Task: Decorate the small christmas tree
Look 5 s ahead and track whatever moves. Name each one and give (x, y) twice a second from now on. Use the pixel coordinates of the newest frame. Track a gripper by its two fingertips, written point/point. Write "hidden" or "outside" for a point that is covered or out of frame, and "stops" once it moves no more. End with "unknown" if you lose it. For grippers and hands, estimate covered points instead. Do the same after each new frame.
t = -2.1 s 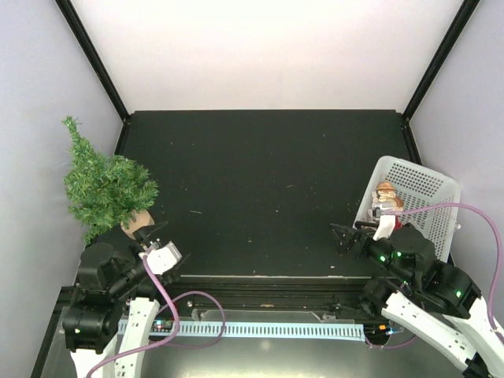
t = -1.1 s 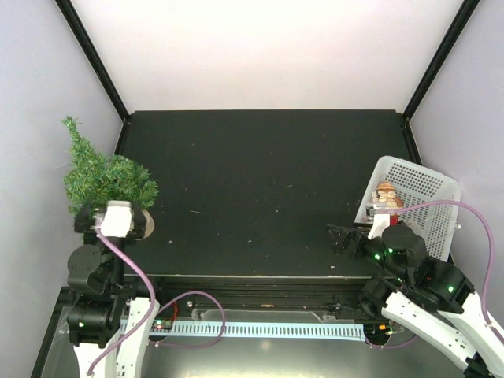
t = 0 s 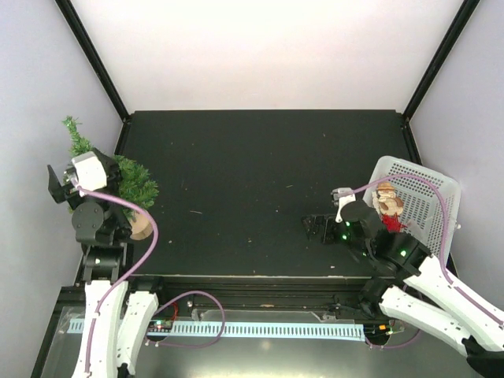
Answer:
small green christmas tree: (110, 187) (111, 186) (144, 172) (197, 154) (228, 150) (250, 145) (257, 144) (262, 148) (260, 155) (256, 159) (251, 156)
left gripper: (48, 165)/(93, 147) (71, 149)/(90, 143) (125, 128)/(132, 127) (201, 104)/(203, 107) (241, 102)/(241, 104) (261, 97)/(262, 100) (267, 95)/(267, 98) (273, 100)/(273, 103) (266, 118)/(272, 125) (252, 125)/(267, 142) (238, 119)/(254, 145)
right gripper: (302, 218)/(310, 239) (294, 214)/(301, 235) (291, 209)/(295, 229) (291, 205)/(294, 224) (293, 202)/(296, 221) (295, 202)/(296, 221) (295, 206)/(295, 225) (294, 208)/(294, 228) (296, 208)/(295, 228) (300, 208)/(299, 226) (307, 206)/(305, 221)

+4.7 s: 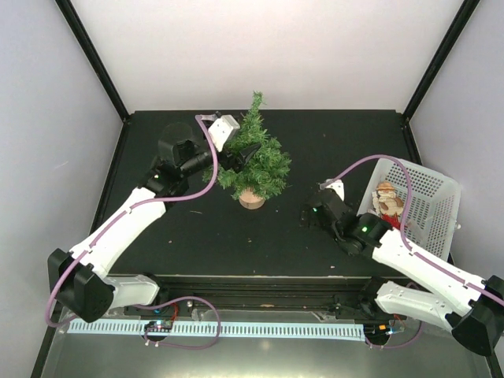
small green christmas tree: (253, 158) (250, 154) (243, 154) (243, 159) stops
white plastic basket of ornaments: (407, 209) (407, 209) (407, 209) (407, 209) (396, 215) (379, 207) (364, 200) (359, 203) (348, 206) (339, 206) (339, 206)
white bulb string lights with battery box: (417, 229) (417, 229) (417, 229) (417, 229) (405, 242) (380, 234) (359, 226) hidden (341, 232) (333, 231) (332, 231)
left gripper: (243, 122)/(261, 146) (235, 117)/(249, 144) (213, 124)/(228, 147) (187, 126)/(215, 142) (169, 132)/(198, 146) (170, 136)/(197, 149) (172, 140)/(197, 151) (175, 145)/(199, 157) (176, 146)/(201, 159) stops
right gripper: (302, 208)/(301, 225) (312, 204)/(309, 218) (337, 206)/(334, 217) (335, 212)/(330, 223) (318, 200)/(313, 213) (320, 190)/(316, 201) (321, 186)/(318, 196) (310, 215)/(310, 226) (296, 219)/(296, 229) (299, 210)/(299, 219) (321, 205)/(320, 213)

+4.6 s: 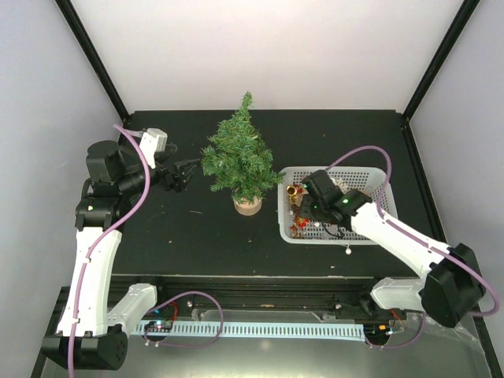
white bulb string lights with battery box: (331, 231) (333, 231) (334, 231) (335, 231) (335, 231) (335, 231) (335, 231) (335, 231) (333, 233) (329, 223) (331, 211)
left gripper: (176, 147)/(202, 160) (177, 148)/(202, 160) (177, 148)/(202, 161) (178, 150)/(203, 163) (181, 152)/(204, 169) (183, 154)/(205, 173) (183, 153)/(205, 174) (182, 153)/(205, 172) (181, 151)/(204, 171) (177, 146)/(201, 170) (169, 144)/(195, 176)
right gripper: (302, 208)/(301, 217) (329, 204)/(328, 211) (356, 199)/(354, 206) (357, 198)/(356, 205) (327, 201)/(326, 217) (317, 208)/(315, 227) (317, 215)/(315, 232) (317, 224)/(316, 236) (321, 230)/(320, 234) (322, 209)/(321, 212) (331, 182)/(331, 185)

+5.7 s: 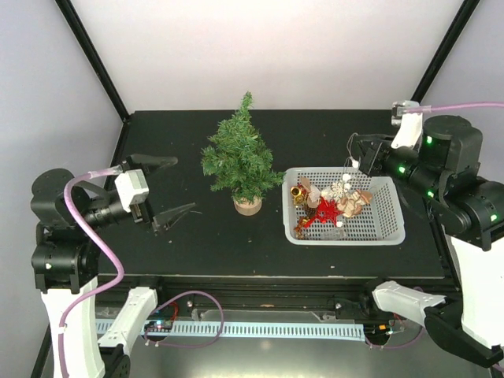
white bulb string lights with battery box: (343, 187) (342, 168) (345, 155) (345, 146) (346, 151) (351, 159) (355, 164) (347, 167) (345, 171) (333, 166) (312, 154)
left gripper: (178, 160)/(196, 204) (190, 167)/(202, 209) (210, 173)/(217, 214) (247, 178)/(251, 218) (290, 180)/(292, 216) (325, 197)/(323, 225) (344, 218)/(338, 239) (317, 208)/(312, 226) (305, 197)/(301, 206) (280, 179)/(278, 184) (247, 157)/(246, 162)
right gripper: (354, 136)/(354, 139) (363, 106)/(362, 109) (368, 79)/(366, 82) (375, 60)/(372, 64) (383, 59)/(379, 64) (390, 69)/(386, 74) (395, 79)/(390, 83) (399, 90)/(394, 95) (391, 106)/(386, 111) (384, 111)/(380, 116) (364, 98)/(359, 103)

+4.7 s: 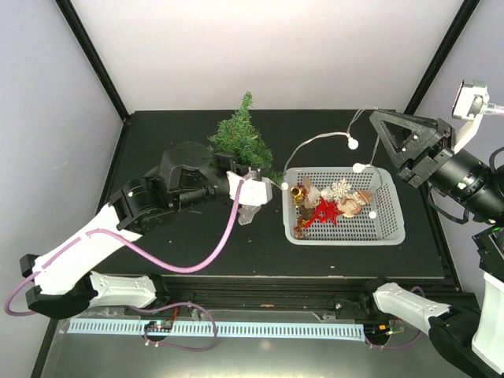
white bulb string lights with battery box: (324, 162) (301, 147) (288, 119) (280, 95) (276, 80) (277, 87) (278, 94) (281, 102) (285, 111) (293, 122) (292, 127)
left gripper: (261, 172)/(261, 177) (233, 143)/(233, 148) (215, 124)/(216, 128) (202, 110)/(204, 113) (195, 105)/(197, 108) (202, 108)/(204, 111) (210, 111)/(211, 114) (220, 115)/(222, 119) (227, 119)/(228, 122) (232, 122)/(233, 125) (225, 116)/(232, 132)
right gripper: (375, 110)/(371, 115) (354, 87)/(349, 92) (339, 55)/(335, 59) (347, 21)/(344, 25) (341, 2)/(338, 2) (344, 14)/(341, 15) (347, 26)/(344, 29) (349, 39)/(346, 42) (358, 50)/(355, 54) (363, 68)/(360, 71) (365, 85)/(362, 87)

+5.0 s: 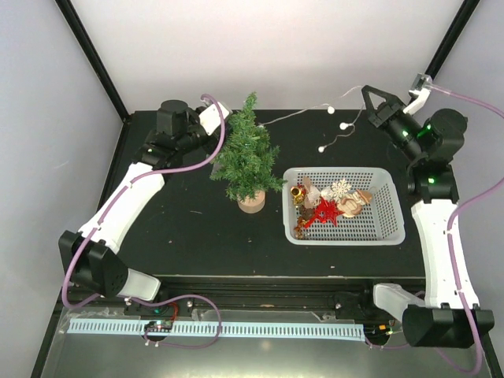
white bulb string lights with battery box: (291, 128) (303, 138) (296, 143) (287, 152) (280, 162) (263, 169) (265, 172) (267, 172) (270, 173) (268, 170) (264, 173)
left gripper: (224, 116)/(232, 132) (214, 106)/(233, 133) (201, 98)/(229, 131) (184, 97)/(216, 126) (214, 131)/(235, 166) (257, 177)/(265, 210) (290, 200)/(289, 230) (303, 206)/(302, 239) (312, 208)/(308, 232) (303, 198)/(303, 228) (303, 192)/(306, 217)
right gripper: (365, 86)/(362, 88) (368, 97)/(365, 100) (364, 112)/(362, 115) (335, 132)/(333, 136) (313, 150)/(312, 154) (289, 156)/(288, 159) (281, 153)/(280, 157) (282, 151)/(281, 154) (283, 151)/(281, 154) (286, 152)/(285, 156) (287, 150)/(285, 154)

